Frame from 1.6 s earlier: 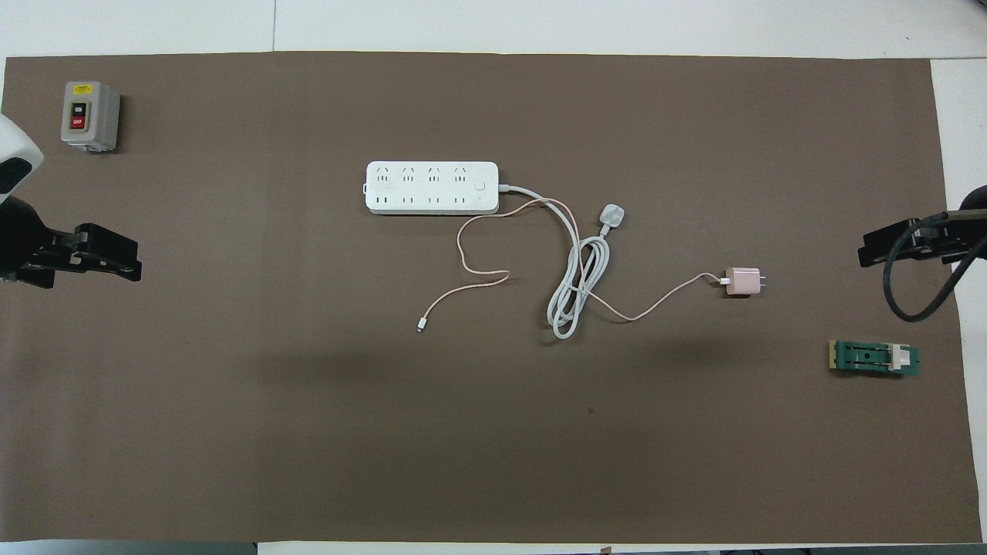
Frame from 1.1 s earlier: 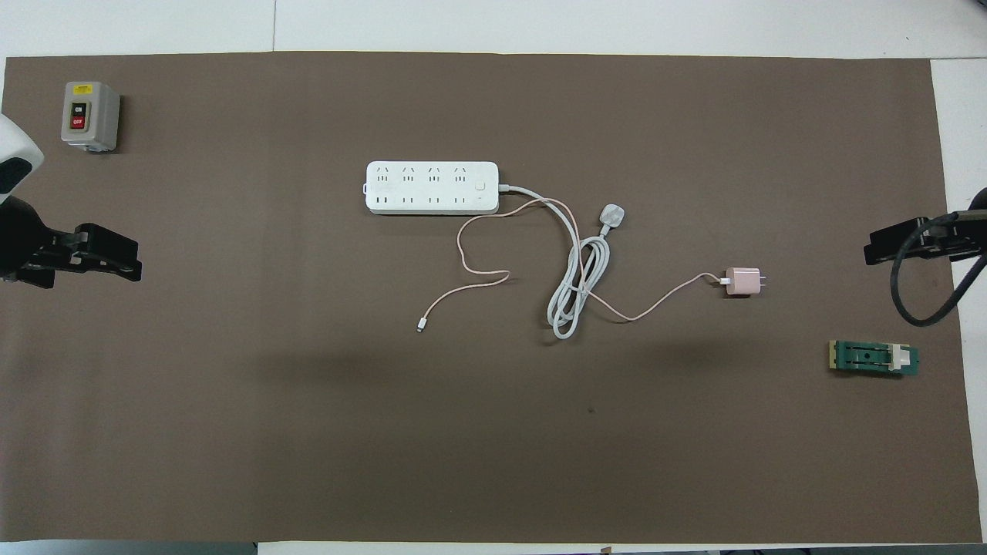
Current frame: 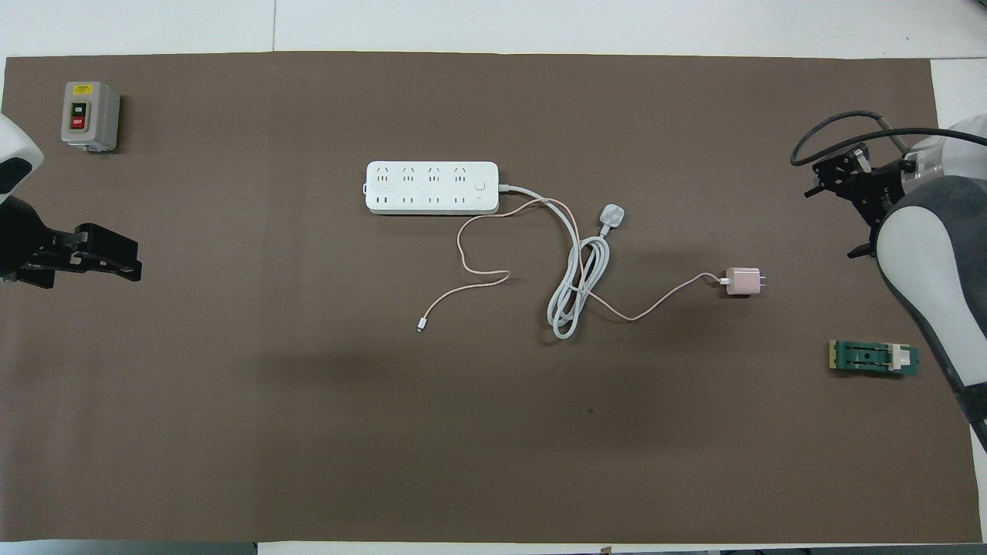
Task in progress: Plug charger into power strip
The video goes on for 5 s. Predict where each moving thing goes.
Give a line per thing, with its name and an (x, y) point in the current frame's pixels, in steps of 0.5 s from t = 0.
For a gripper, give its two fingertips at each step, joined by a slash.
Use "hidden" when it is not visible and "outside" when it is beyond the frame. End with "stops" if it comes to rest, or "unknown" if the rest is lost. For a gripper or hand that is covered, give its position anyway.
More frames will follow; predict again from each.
pink charger: (743, 281) (743, 281) (743, 281) (743, 281) (743, 281) (743, 281) (743, 281) (743, 281) (744, 281) (746, 277) (744, 231)
robot's right gripper: (853, 248)/(812, 193) (799, 261)/(783, 202) (787, 268)/(774, 212) (761, 285)/(750, 232) (755, 301)/(747, 247) (755, 296)/(752, 243) (745, 304)/(739, 252) (745, 305)/(739, 253) (743, 305)/(737, 255) (744, 294)/(739, 268) (758, 244)/(752, 215)

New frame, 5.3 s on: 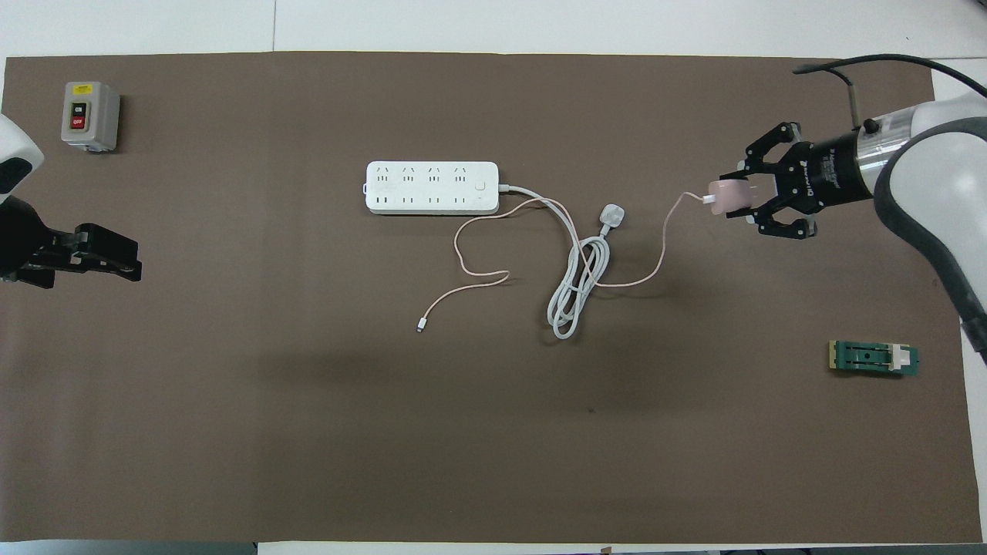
pink charger: (731, 196) (594, 206) (532, 219) (491, 202) (469, 197) (459, 196) (453, 198) stops
robot's left gripper: (132, 272)/(49, 279) (162, 263)/(92, 277) (197, 265)/(152, 277) (233, 248)/(224, 270) (265, 222)/(278, 252) (316, 189)/(334, 214) (370, 186)/(381, 212) (394, 189)/(404, 213) (411, 196)/(417, 215) (423, 196)/(428, 211) (435, 196)/(439, 211)
robot's right gripper: (730, 213)/(724, 181) (594, 224)/(588, 190) (534, 238)/(531, 204) (481, 224)/(480, 192) (469, 215)/(469, 184) (466, 215)/(464, 183) (456, 217)/(455, 184) stops

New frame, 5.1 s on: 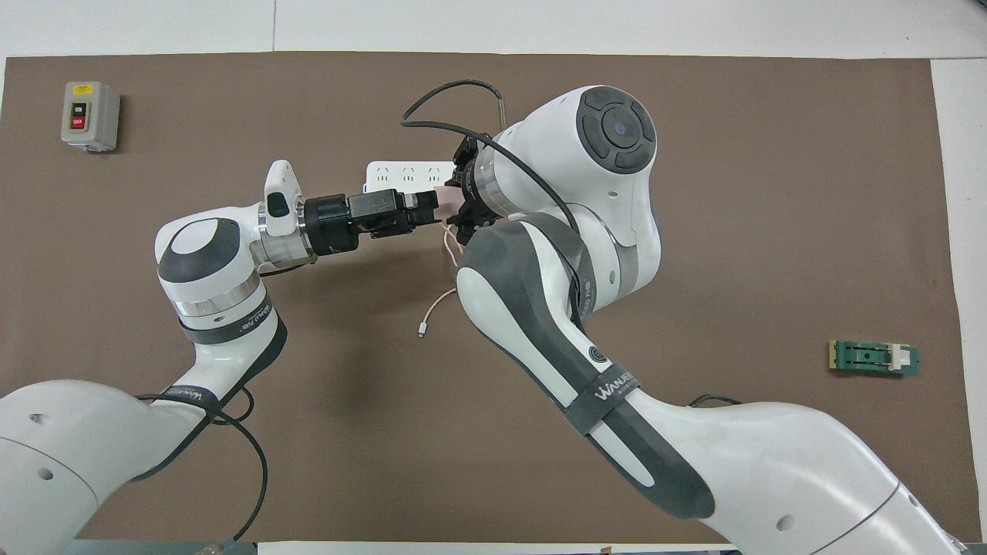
pink charger: (449, 200) (449, 200) (449, 200) (449, 199) (439, 218) (418, 239) (393, 234) hidden hidden hidden (375, 190)
robot's left gripper: (435, 196)/(439, 210) (448, 202)/(449, 209) (451, 205)/(451, 205) (450, 203)/(450, 203) (445, 219)/(445, 219) (415, 245)/(414, 245) (388, 236)/(388, 235) (397, 195)/(397, 194) (372, 174)/(372, 173) (362, 183)/(362, 182) (369, 192)/(369, 191)
robot's right gripper: (453, 219)/(452, 187) (453, 219)/(452, 187) (453, 219)/(451, 186) (453, 224)/(452, 178) (504, 198)/(503, 130) (596, 185)/(580, 117) (678, 194)/(642, 133) (783, 198)/(723, 163) (846, 229)/(777, 220) (859, 262)/(789, 256) (890, 260)/(815, 257)

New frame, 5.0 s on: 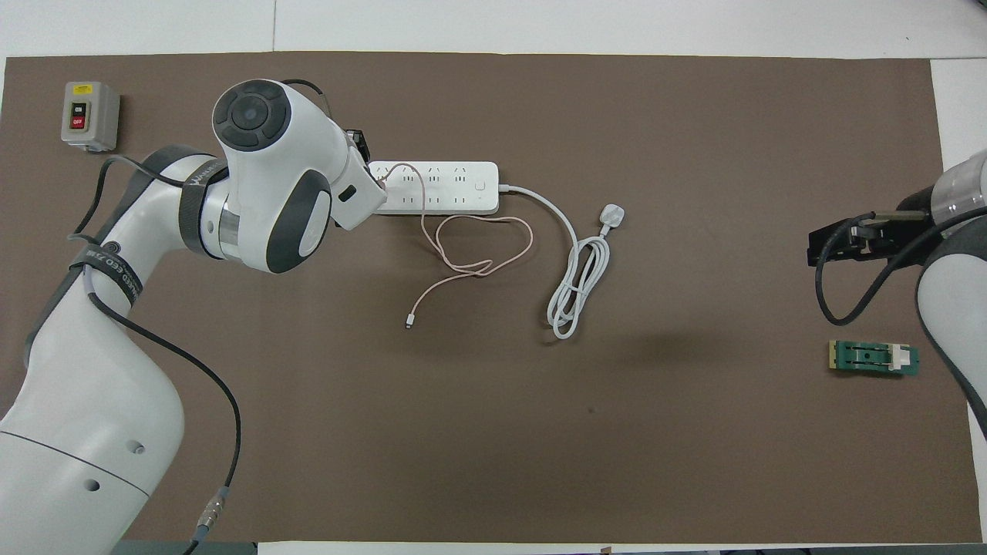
robot's left gripper: (368, 191)/(368, 190) (373, 195)/(373, 194) (372, 195)/(372, 194) (372, 195)/(372, 194) (372, 195)/(371, 194) (372, 195)/(372, 194) (373, 196)/(373, 195) (373, 196)/(373, 195) (373, 203)/(373, 192) (379, 211)/(371, 158) (365, 202)/(344, 146)
robot's right gripper: (888, 260)/(813, 257) (893, 257)/(817, 254) (897, 257)/(821, 254) (897, 257)/(820, 254) (897, 260)/(820, 252) (910, 257)/(830, 250) stops

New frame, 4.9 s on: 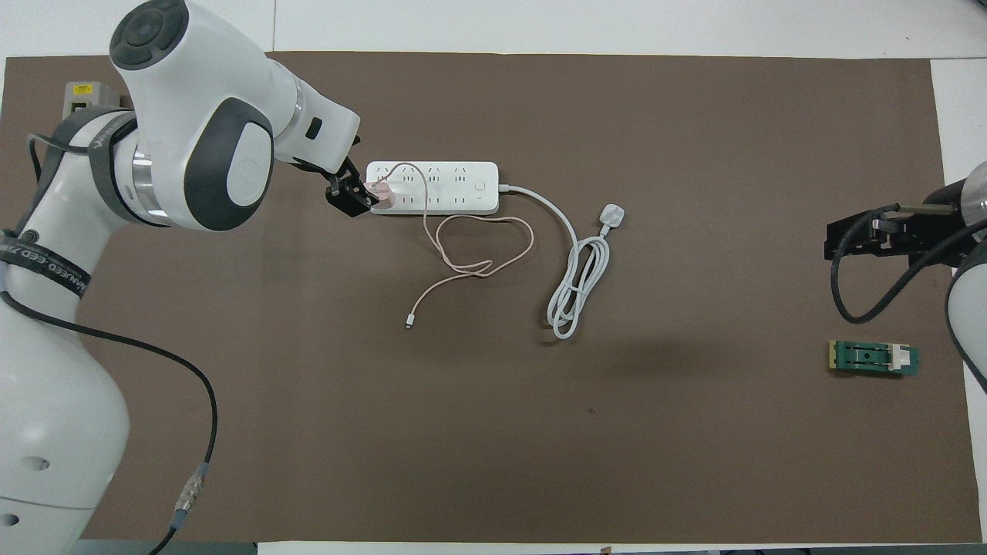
robot's left gripper: (371, 199)/(353, 144) (306, 221)/(270, 171) (247, 238)/(180, 211) (196, 227)/(113, 238) (167, 261)/(83, 276) (136, 252)/(48, 268) (124, 259)/(36, 276) (112, 266)/(24, 286) (116, 276)/(27, 294) (134, 287)/(45, 302) (144, 287)/(57, 297)

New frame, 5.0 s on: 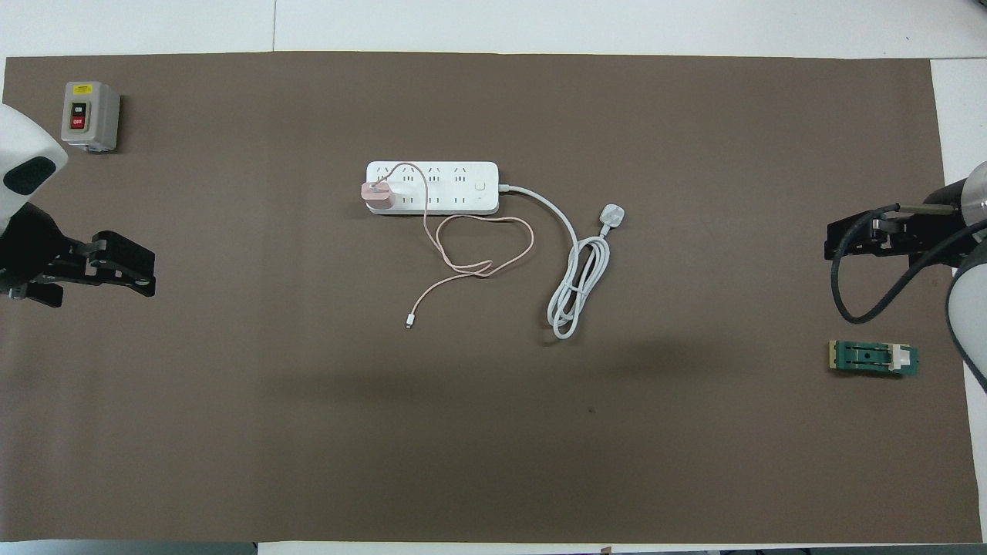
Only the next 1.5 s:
robot's left gripper: (145, 287)/(58, 298) (148, 285)/(63, 291) (144, 282)/(61, 283) (143, 268)/(59, 268)

